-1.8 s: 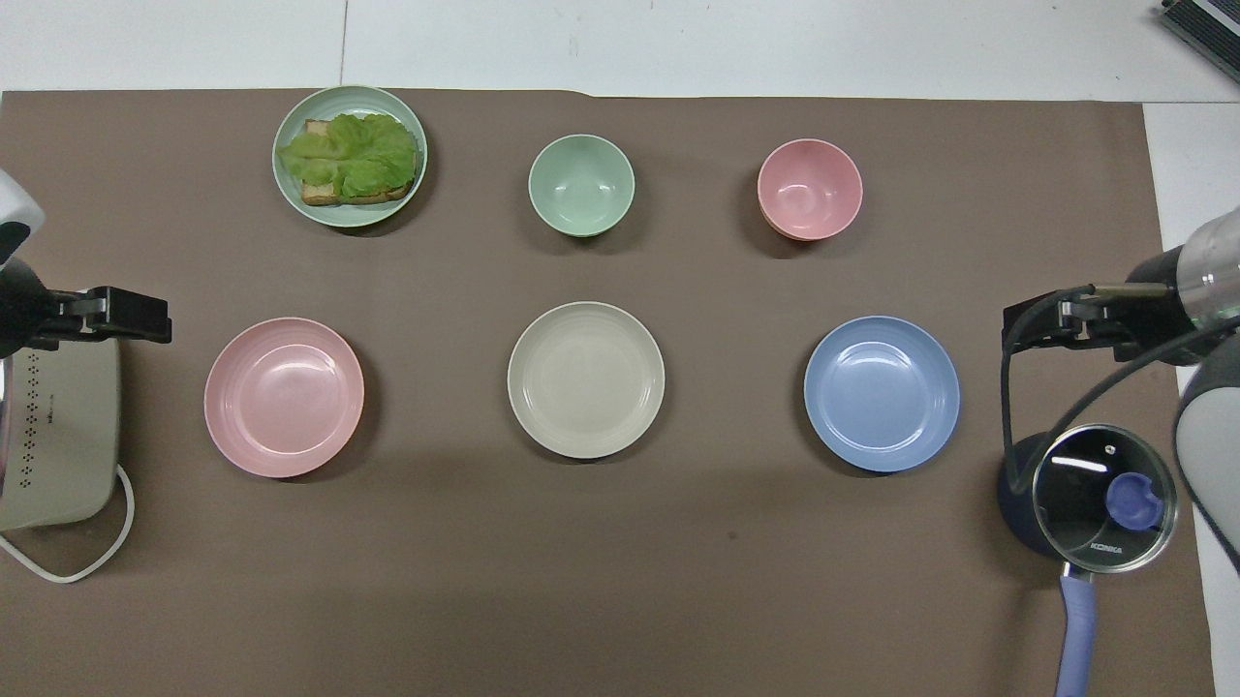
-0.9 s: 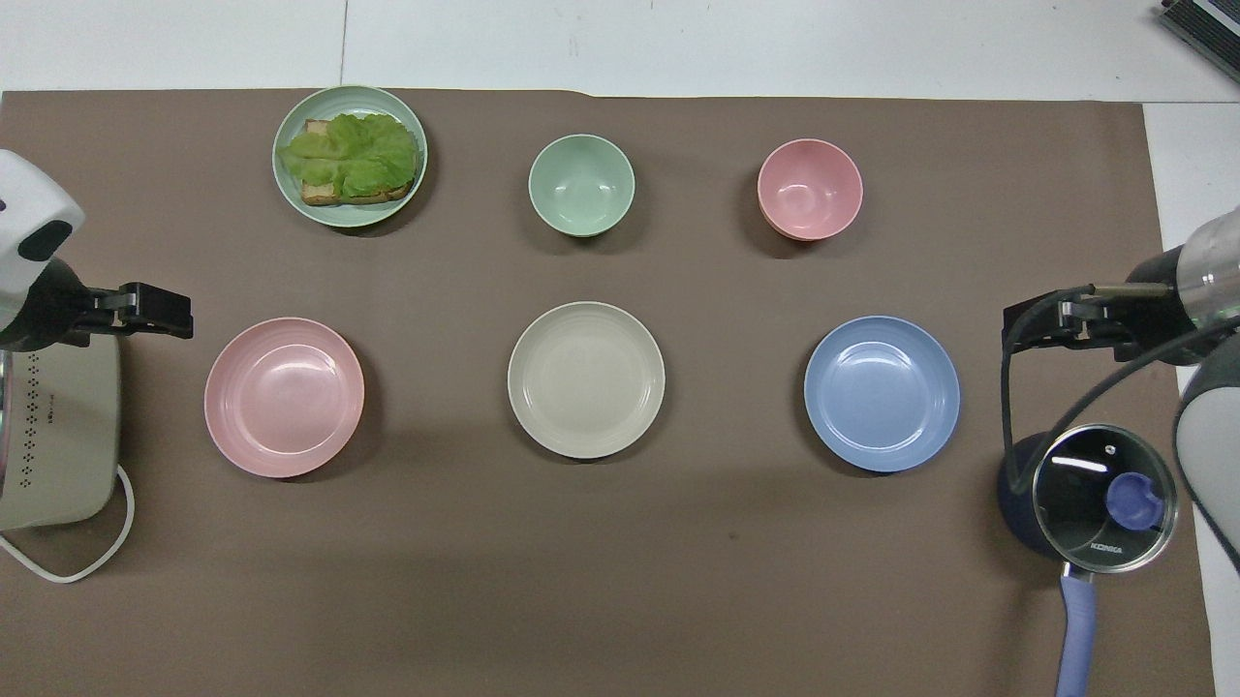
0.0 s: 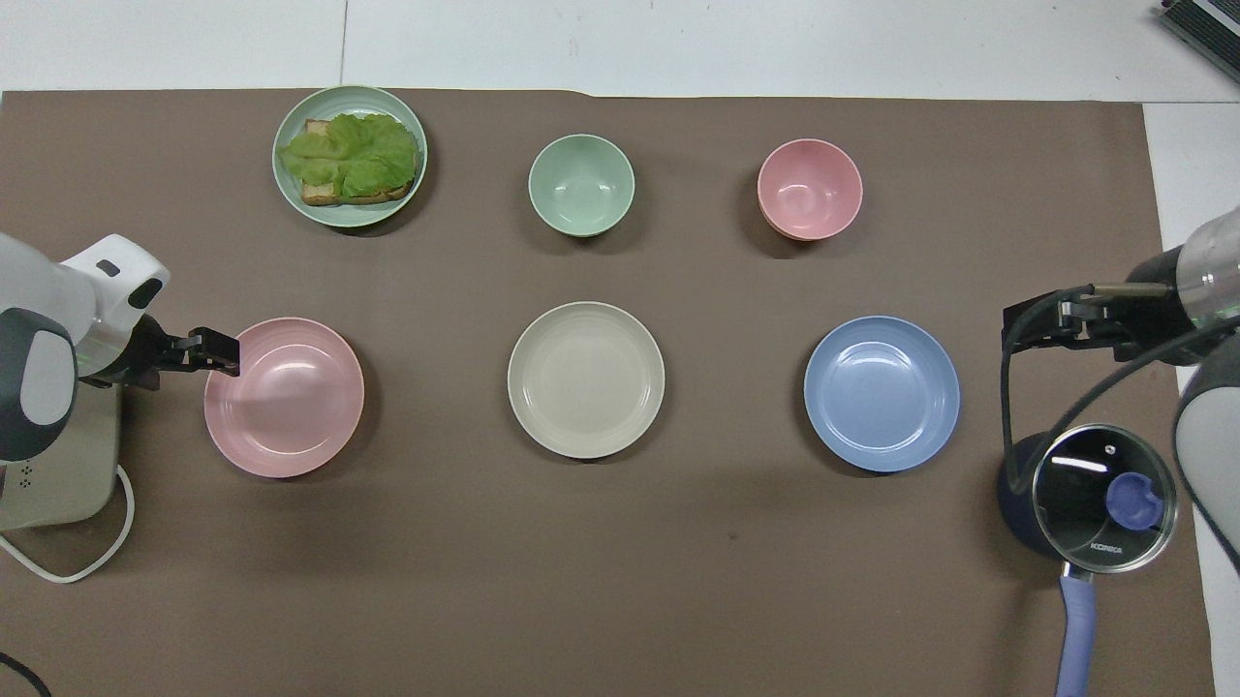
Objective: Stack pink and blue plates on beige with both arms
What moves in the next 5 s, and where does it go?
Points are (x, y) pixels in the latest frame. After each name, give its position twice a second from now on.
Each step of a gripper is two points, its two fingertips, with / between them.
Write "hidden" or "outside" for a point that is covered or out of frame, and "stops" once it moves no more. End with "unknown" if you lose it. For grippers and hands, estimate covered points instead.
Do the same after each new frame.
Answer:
pink plate: (283, 397) (283, 397) (286, 399) (290, 403) (300, 391) (399, 387) (530, 384) (575, 382) stops
robot's left gripper: (231, 379)/(158, 395) (243, 414)/(179, 428) (219, 422)/(212, 424) (204, 422)/(200, 423) (241, 403)/(237, 404) (390, 401)/(386, 402) (476, 401)/(473, 402) (505, 396)/(493, 399) (512, 376)/(449, 394) (388, 330)/(316, 344) (254, 307)/(172, 315)
robot's right gripper: (1116, 348)/(1011, 341) (1116, 348)/(1011, 341) (1116, 348)/(1011, 341) (1116, 348)/(1011, 341) (1120, 348)/(1015, 340) (1126, 348)/(1021, 340) (1127, 348)/(1022, 339) (1126, 346)/(1021, 337) (1123, 331)/(1019, 322) (1055, 331)/(970, 327) (1012, 366)/(941, 362)

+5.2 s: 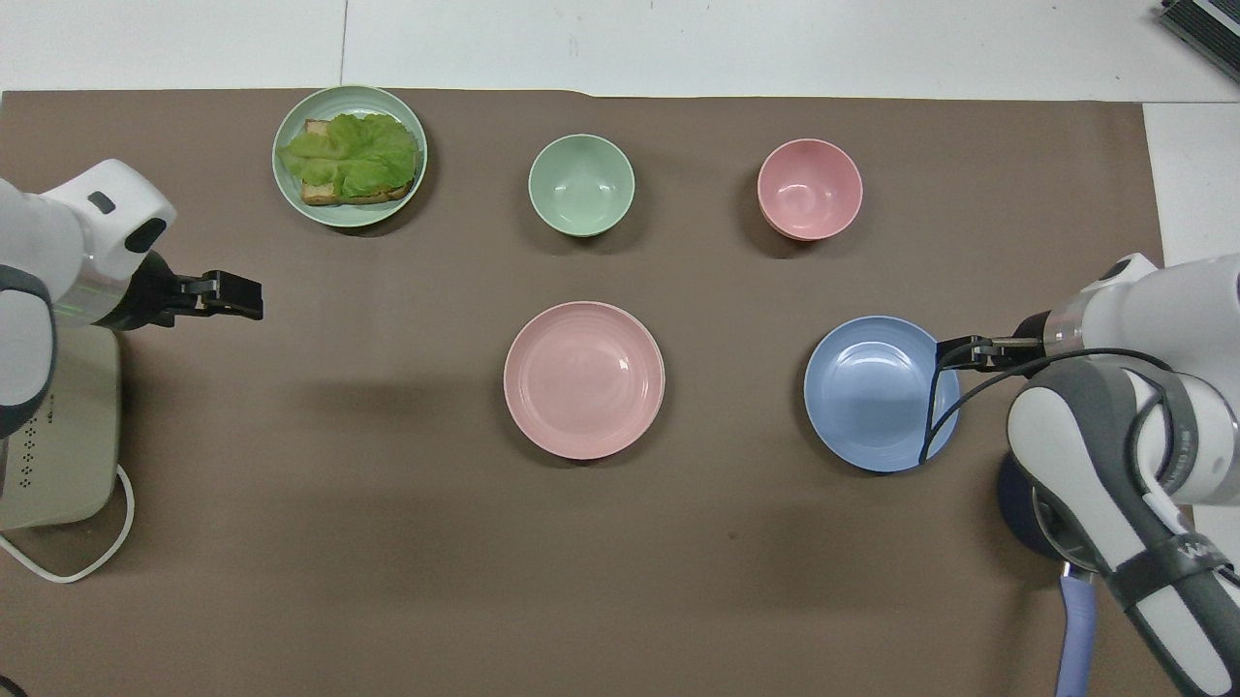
blue plate: (882, 393) (882, 393) (872, 386) (868, 382) (840, 378) (726, 372) (651, 364) (596, 368) (583, 370) stops
robot's left gripper: (217, 297)/(129, 303) (150, 280)/(49, 285) (147, 278)/(46, 284) (146, 279)/(45, 284) (147, 279)/(46, 284) (142, 279)/(41, 284) (135, 278)/(34, 285) stops
robot's right gripper: (1008, 369)/(939, 365) (970, 390)/(923, 386) (944, 388)/(942, 388) (948, 380)/(946, 380) (942, 372)/(939, 372) (817, 375)/(814, 375) (712, 365)/(709, 365) (666, 380)/(663, 380) (666, 385)/(664, 384) (680, 390)/(653, 385) (780, 373)/(708, 359)

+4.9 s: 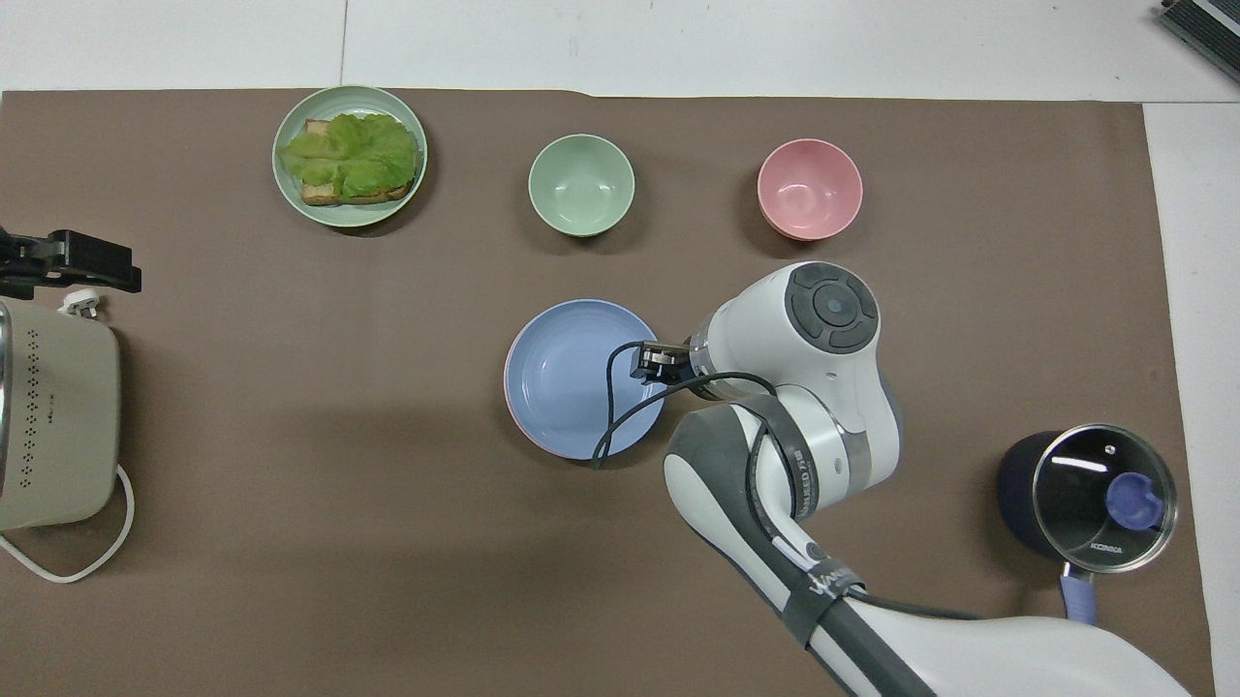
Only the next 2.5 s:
robot's right gripper: (761, 377)/(689, 363) (927, 339)/(846, 323) (1095, 301)/(1001, 280) (1175, 322)/(1068, 303) (1169, 333)/(1060, 317) (1164, 340)/(1055, 329)

